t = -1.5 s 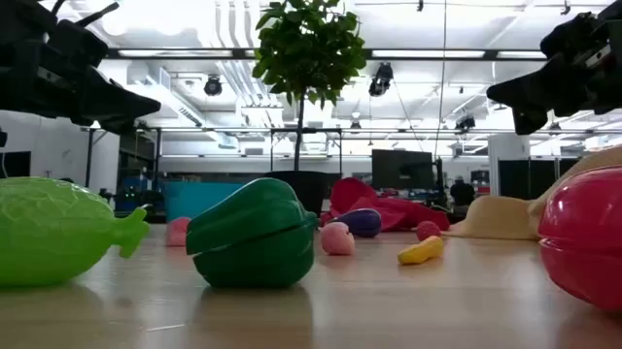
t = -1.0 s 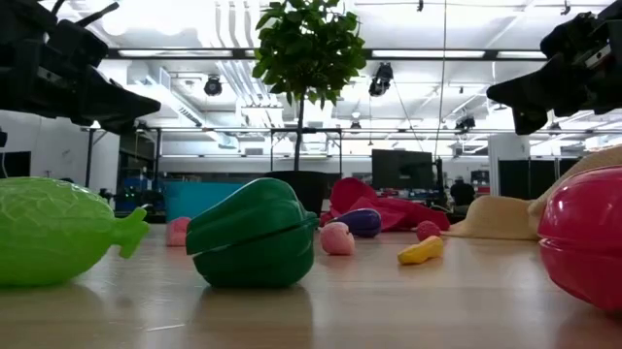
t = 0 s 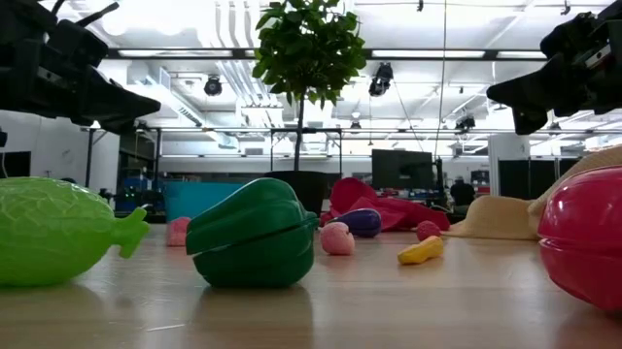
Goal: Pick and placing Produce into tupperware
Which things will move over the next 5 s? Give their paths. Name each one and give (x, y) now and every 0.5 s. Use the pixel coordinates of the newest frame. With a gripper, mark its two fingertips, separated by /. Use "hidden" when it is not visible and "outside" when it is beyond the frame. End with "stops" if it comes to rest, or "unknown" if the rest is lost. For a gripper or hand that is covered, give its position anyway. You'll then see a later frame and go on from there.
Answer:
robot's left gripper: (150, 99)/(150, 99) (150, 99)/(150, 99) (150, 99)/(150, 99) (150, 99)/(150, 99) (150, 99)/(150, 99) (150, 98)/(150, 98) (158, 39)/(158, 39) (182, 8)/outside (199, 3)/outside (199, 3)/outside (202, 7)/outside
robot's right gripper: (486, 94)/(486, 94) (486, 94)/(486, 94) (486, 94)/(486, 95) (486, 94)/(486, 94) (486, 95)/(486, 95) (486, 94)/(486, 94) (489, 37)/(489, 38) outside/(474, 12) (408, 76)/(405, 85) (362, 159)/(364, 160) (360, 197)/(363, 196)

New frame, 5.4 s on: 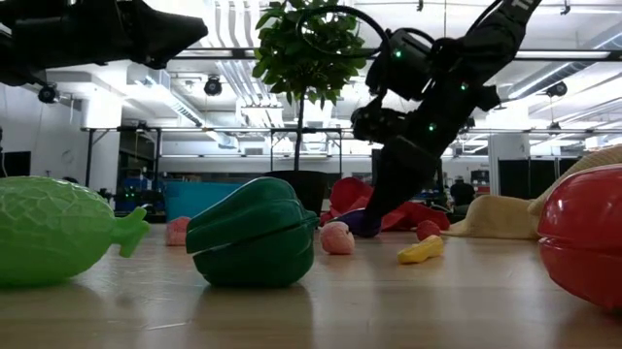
purple toy eggplant: (354, 223) (354, 223) (347, 216) (298, 168) (248, 130) (227, 159) (231, 171) hidden hidden hidden hidden
robot's right gripper: (362, 226)/(364, 223) (357, 238)/(360, 234) (347, 227)/(349, 226) (305, 179)/(307, 180) (249, 134)/(254, 136) (229, 164)/(234, 164) (236, 172)/(242, 170) (235, 171)/(244, 169) (289, 124)/(295, 127) (390, 119)/(390, 127) (431, 136)/(423, 147)

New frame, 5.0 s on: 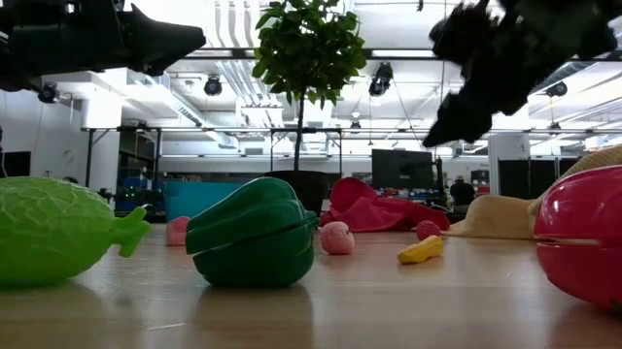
small red toy berry: (428, 232) (428, 232) (427, 232) (419, 215) (409, 194) (375, 145) (303, 120) (252, 150) hidden hidden hidden
robot's right gripper: (431, 136)/(423, 147) (426, 219)/(416, 219) (424, 243)/(416, 238) (424, 243)/(419, 240) (416, 232)/(413, 229) (365, 140)/(365, 142) (291, 128)/(294, 130) (240, 151)/(246, 151) (237, 164)/(243, 163) (235, 165)/(246, 163) (260, 114)/(268, 116)

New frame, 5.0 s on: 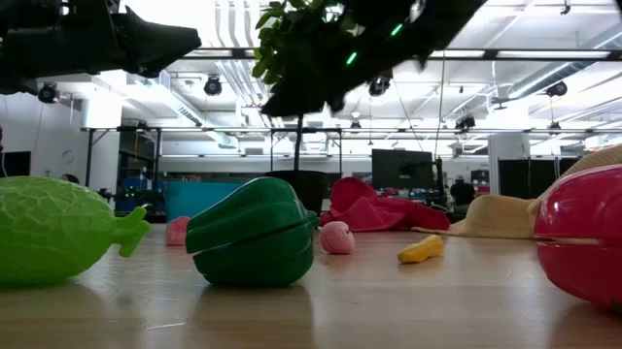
yellow toy banana: (421, 250) (421, 250) (421, 250) (421, 250) (419, 249) (399, 247) (405, 242) (347, 163) (290, 114) (247, 130) (226, 149)
robot's right gripper: (260, 114)/(268, 116) (398, 70)/(387, 80) (449, 129)/(417, 140) (440, 226)/(410, 223) (439, 262)/(409, 255) (433, 261)/(421, 259) (435, 256)/(431, 256) (372, 171)/(371, 170) (300, 123)/(300, 123) (249, 135)/(250, 135) (233, 159)/(235, 158)

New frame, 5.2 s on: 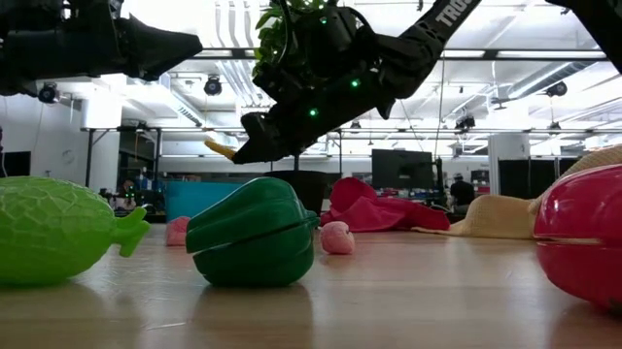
pink toy peach: (337, 238) (337, 238) (337, 238) (337, 238) (337, 238) (337, 238) (337, 238) (337, 238) (337, 238) (336, 238) (322, 221)
robot's right gripper: (235, 159)/(237, 158) (237, 162)/(242, 161) (240, 123)/(249, 123) (332, 68)/(334, 74) (399, 36)/(392, 50) (376, 113)/(364, 137) (334, 218)/(335, 216) (336, 242)/(337, 235) (331, 253)/(333, 245) (334, 253)/(334, 248) (314, 235)/(315, 232)

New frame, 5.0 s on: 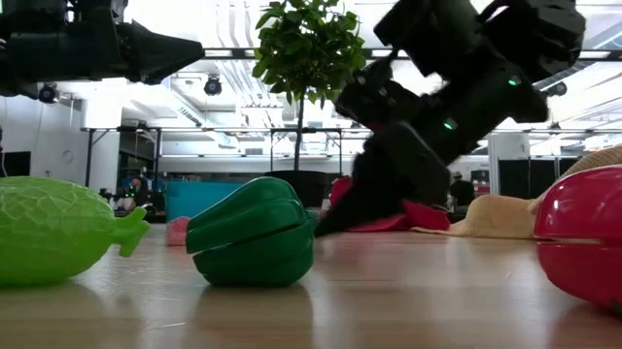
pink toy peach: (322, 221) (271, 147) (271, 138) (252, 154) (236, 167) hidden hidden hidden hidden hidden hidden
robot's right gripper: (314, 235)/(315, 232) (264, 153)/(268, 154) (263, 141)/(267, 142) (229, 166)/(233, 166) (231, 173)/(238, 173) (219, 138)/(234, 143) (200, 125)/(209, 137) (183, 191)/(194, 196) (166, 221)/(180, 224) (169, 233)/(183, 235) (174, 234)/(178, 235)

